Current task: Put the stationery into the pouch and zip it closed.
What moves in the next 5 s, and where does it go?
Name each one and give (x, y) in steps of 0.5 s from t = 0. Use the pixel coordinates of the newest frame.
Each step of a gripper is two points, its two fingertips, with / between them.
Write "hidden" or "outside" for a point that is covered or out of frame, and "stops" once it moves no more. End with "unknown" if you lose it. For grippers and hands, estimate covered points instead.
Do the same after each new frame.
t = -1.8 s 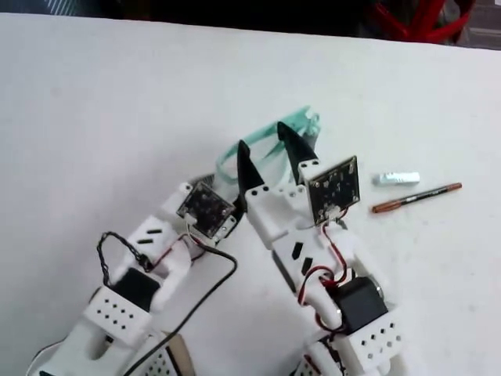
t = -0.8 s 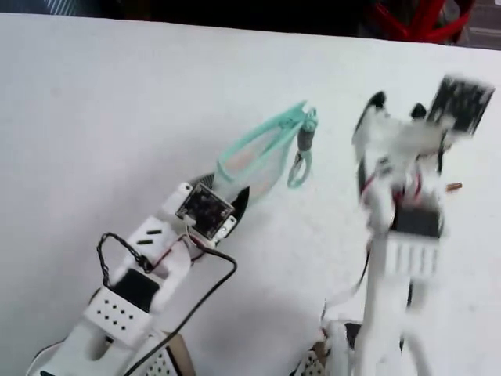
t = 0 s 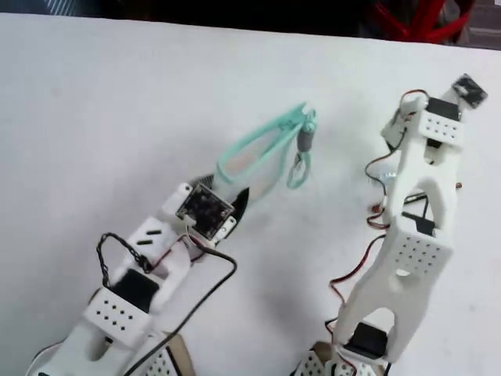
light blue eraser: (397, 179) (397, 179) (402, 174) (406, 171) (391, 161) (366, 137) (337, 98) (305, 94) (301, 120) (281, 136) (236, 130)
right gripper: (398, 154)/(423, 165) (401, 167)/(419, 183) (404, 165)/(415, 179) (406, 164)/(414, 177) (390, 154)/(399, 166) (364, 130)/(375, 140) (331, 87)/(349, 92) (287, 83)/(314, 77) (285, 108)/(312, 98) (266, 122)/(290, 110) (220, 117)/(240, 103)

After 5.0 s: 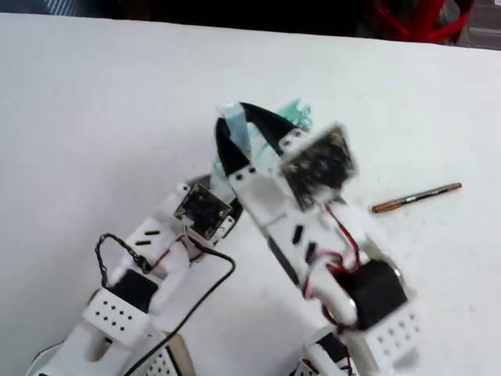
mesh pouch with teal zipper: (258, 155) (256, 153) (255, 152) (255, 152) (261, 156) (261, 156) (259, 155) (256, 153) (258, 154) (267, 160) (266, 161)
light blue eraser: (236, 130) (226, 129) (226, 131) (228, 131) (239, 131) (239, 130) (236, 129) (232, 127) (236, 129) (261, 134) (267, 132)
left gripper: (218, 173)/(247, 186) (215, 172)/(243, 187) (213, 173)/(244, 190) (213, 174)/(245, 191) (214, 173)/(246, 190) (214, 173)/(247, 193) (214, 174)/(249, 197) stops
right gripper: (220, 117)/(240, 103) (208, 116)/(227, 103) (208, 116)/(227, 104) (210, 117)/(228, 105) (227, 125)/(251, 108) (229, 127)/(252, 111) (226, 126)/(246, 114) (222, 124)/(239, 113) (227, 125)/(243, 114) (243, 135)/(275, 119) (251, 128)/(284, 109)

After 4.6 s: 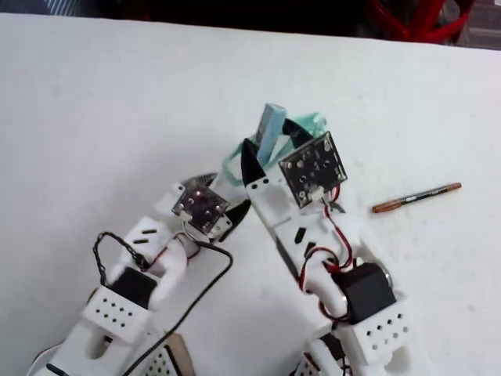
mesh pouch with teal zipper: (268, 161) (265, 161) (264, 161) (263, 161) (242, 146) (254, 154) (254, 155) stops
left gripper: (218, 172)/(251, 198) (218, 172)/(253, 197) (218, 172)/(253, 197) (218, 172)/(253, 197) (198, 165)/(234, 184) (207, 171)/(245, 191) (208, 173)/(245, 193) stops
right gripper: (246, 138)/(284, 118) (253, 125)/(284, 107) (273, 113)/(312, 94) (323, 117)/(362, 108) (353, 157)/(387, 161) (366, 183)/(399, 191) (392, 185)/(419, 199) (415, 187)/(437, 204) (427, 183)/(446, 202) (433, 183)/(446, 199) (438, 188)/(445, 198)

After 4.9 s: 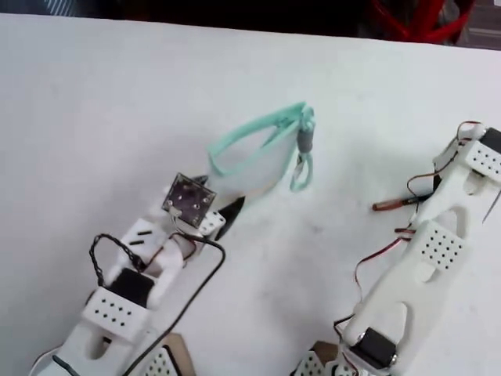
brown and black pen: (417, 199) (419, 194) (419, 194) (419, 192) (414, 191) (408, 190) (394, 190) (379, 189) (366, 189) (359, 187) (355, 173)
right gripper: (438, 189)/(445, 199) (438, 186)/(445, 196) (438, 185)/(444, 195) (438, 185)/(444, 194) (427, 176)/(434, 184) (420, 172)/(427, 180) (403, 172)/(411, 179) (385, 172)/(394, 177) (370, 171)/(379, 175) (365, 165)/(374, 168) (362, 148)/(371, 151)

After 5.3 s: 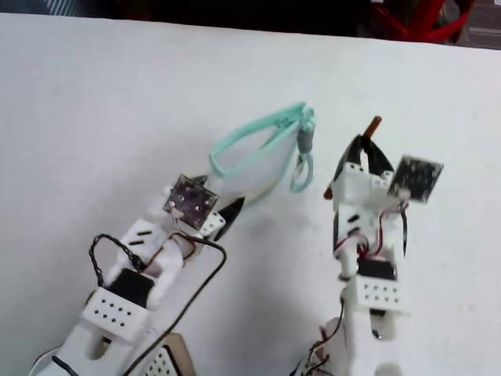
brown and black pen: (353, 157) (374, 151) (388, 146) (372, 145) (364, 139) (297, 163) (245, 136) (237, 145) (240, 152) (250, 142) (257, 132)
right gripper: (359, 135)/(368, 137) (380, 135)/(390, 138) (393, 134)/(404, 139) (377, 133)/(388, 137) (371, 131)/(386, 130) (288, 156)/(303, 147) (234, 127)/(248, 117) (226, 141)/(238, 131) (226, 143)/(238, 135) (240, 128)/(253, 123) (244, 121)/(255, 113)

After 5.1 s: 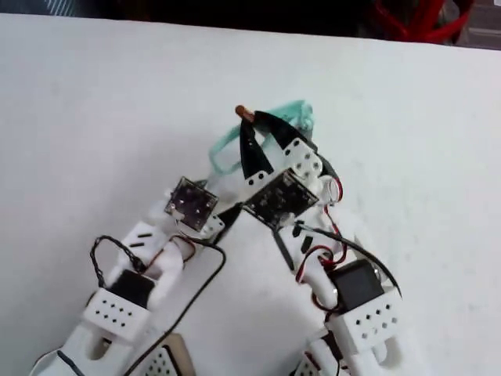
mesh pouch with teal zipper: (258, 155) (260, 156) (261, 158) (263, 159) (262, 160) (259, 159) (253, 155) (255, 156) (261, 161) (262, 163) (266, 171)
right gripper: (244, 119)/(255, 111) (254, 117)/(267, 108) (264, 115)/(279, 105) (286, 112)/(303, 103) (355, 105)/(374, 104) (391, 115)/(411, 118) (387, 142)/(408, 146) (355, 124)/(375, 128) (323, 126)/(346, 128) (311, 128)/(327, 130) (308, 142)/(319, 144)

